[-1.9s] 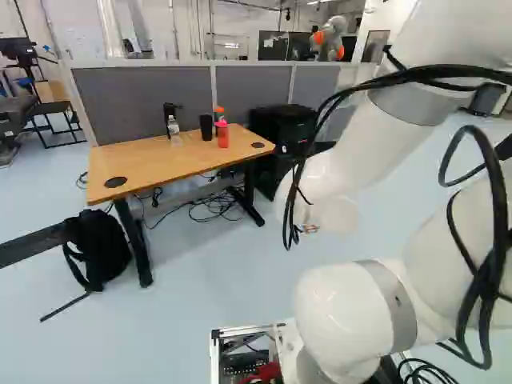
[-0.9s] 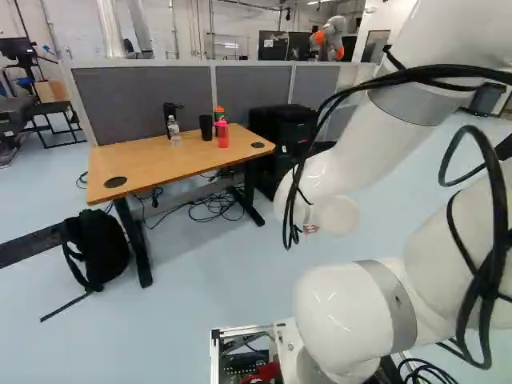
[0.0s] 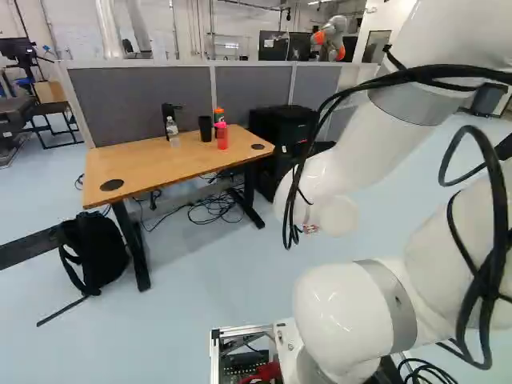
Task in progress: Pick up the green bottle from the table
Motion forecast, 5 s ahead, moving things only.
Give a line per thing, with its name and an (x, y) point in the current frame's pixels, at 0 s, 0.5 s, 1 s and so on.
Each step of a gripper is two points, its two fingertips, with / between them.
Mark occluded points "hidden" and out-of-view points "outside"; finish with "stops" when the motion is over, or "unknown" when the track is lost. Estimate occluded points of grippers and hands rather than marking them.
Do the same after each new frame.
green bottle with orange cap: (219, 123) (219, 127) (232, 132) (245, 135) (251, 139) (250, 143) stops
robot's right gripper: (262, 171)/(297, 170) (262, 171)/(297, 170) (262, 171)/(297, 170) (262, 171)/(297, 170) (262, 171)/(297, 170) (262, 171)/(297, 170) (263, 170)/(297, 169) (267, 164)/(300, 164) (267, 158)/(299, 158) (262, 155)/(292, 151) (256, 154)/(283, 146)

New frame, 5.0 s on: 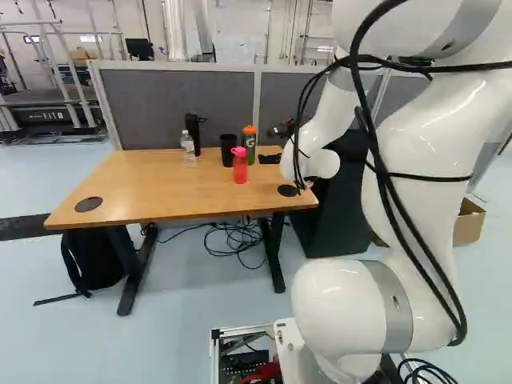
green bottle with orange cap: (249, 146) (249, 146) (249, 146) (249, 146) (249, 146) (249, 146) (249, 145) (249, 145) (251, 144) (255, 142) (259, 141)
robot's right gripper: (256, 154)/(283, 146) (251, 154)/(274, 143) (250, 151)/(272, 140) (246, 149)/(267, 143) (242, 152)/(260, 145) (239, 153)/(256, 148) (238, 151)/(251, 146) (239, 149)/(246, 146) (240, 146)/(246, 144) (242, 144)/(249, 143) (249, 143)/(257, 143)

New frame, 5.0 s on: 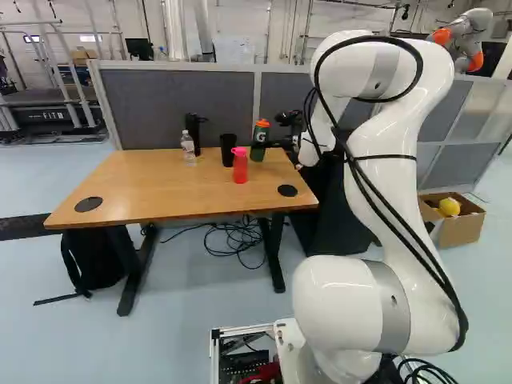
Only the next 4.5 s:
green bottle with orange cap: (259, 141) (266, 142) (267, 144) (267, 144) (265, 142) (265, 141) (268, 144) (274, 152) (280, 161) (285, 168)
robot's right gripper: (249, 143)/(257, 143) (253, 145)/(262, 146) (254, 147)/(263, 147) (253, 145)/(263, 146) (252, 143)/(262, 144) (252, 142)/(263, 143) (255, 146)/(268, 146) (261, 154)/(275, 154) (266, 163)/(281, 162) (269, 168)/(285, 168)

